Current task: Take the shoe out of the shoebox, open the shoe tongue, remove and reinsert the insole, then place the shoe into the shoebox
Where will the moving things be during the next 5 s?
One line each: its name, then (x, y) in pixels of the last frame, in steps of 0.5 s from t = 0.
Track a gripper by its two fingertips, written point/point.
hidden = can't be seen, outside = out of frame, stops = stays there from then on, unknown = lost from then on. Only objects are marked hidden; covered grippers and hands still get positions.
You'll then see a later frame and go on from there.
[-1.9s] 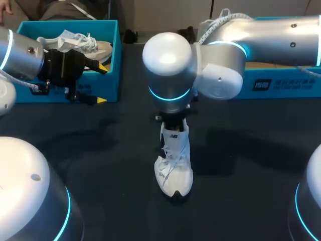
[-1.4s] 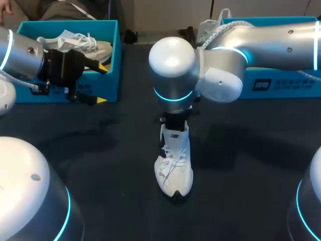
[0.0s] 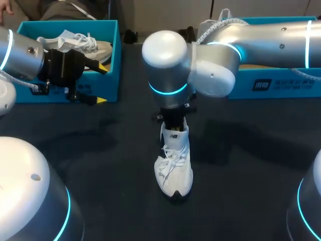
robot's right gripper: (176, 129)/(176, 129) (175, 131)/(175, 131) (173, 138)/(176, 138) (163, 139)/(186, 138) (160, 139)/(187, 138) (161, 140)/(188, 139) (160, 146)/(188, 146) (162, 149)/(189, 151) (173, 146)/(179, 146) (176, 138)/(184, 138) (172, 133)/(181, 132)

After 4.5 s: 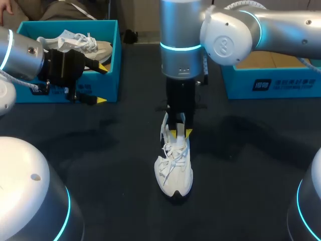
robot's right gripper: (176, 138)/(184, 138) (172, 133)/(181, 132) (173, 130)/(185, 129) (177, 130)/(188, 128) (177, 129)/(188, 127) (176, 119)/(188, 113) (171, 118)/(186, 98) (170, 117)/(178, 94) (172, 116)/(176, 94) (173, 122)/(175, 100) (178, 119)/(178, 108)

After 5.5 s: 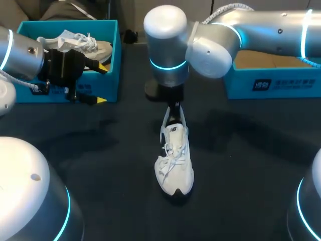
white New Balance sneaker: (174, 152) (179, 138) (188, 112) (200, 87) (211, 76) (215, 70) (234, 62) (268, 48) (293, 39) (300, 36) (308, 39)
robot's right gripper: (177, 116)/(177, 113) (175, 105)/(175, 103) (185, 81)/(185, 78) (201, 47)/(201, 44) (206, 38)/(205, 36) (207, 40)/(207, 37) (225, 28)/(225, 26) (258, 18)/(258, 16) (287, 6)/(286, 3) (288, 7)/(288, 4) (303, 9)/(302, 6)

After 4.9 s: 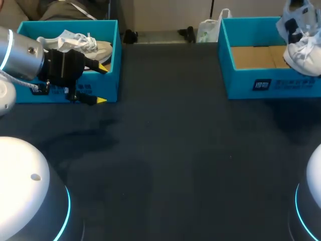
white New Balance sneaker: (305, 38) (320, 43) (320, 43) (318, 42) (307, 38) (299, 31) (293, 29) (287, 37) (285, 42) (282, 49) (280, 56)
robot's right gripper: (296, 6)/(296, 4) outside outside outside outside outside outside outside outside outside outside

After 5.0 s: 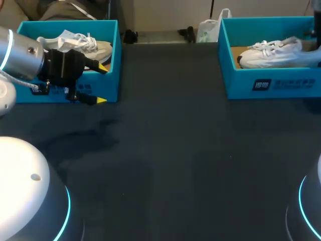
white New Balance sneaker: (280, 56) (280, 63) (280, 68) stops
robot's right gripper: outside outside (319, 73)/outside (315, 74)/outside (316, 70)/outside (314, 62)/outside (306, 52)/outside (307, 49)/outside (306, 50)/outside (299, 54)/outside (285, 66)/(313, 65)

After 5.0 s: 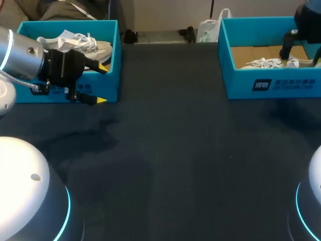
robot's left gripper: (106, 74)/(105, 100) (105, 74)/(104, 100) (93, 63)/(85, 89) (82, 56)/(66, 77) (79, 56)/(57, 67) (79, 56)/(54, 62) (66, 43)/(40, 49) (55, 35)/(30, 39) (51, 31)/(26, 34) (43, 36)/(28, 37) (42, 39)/(30, 39)
robot's right gripper: (285, 66)/(313, 65) (280, 74)/(307, 73) stops

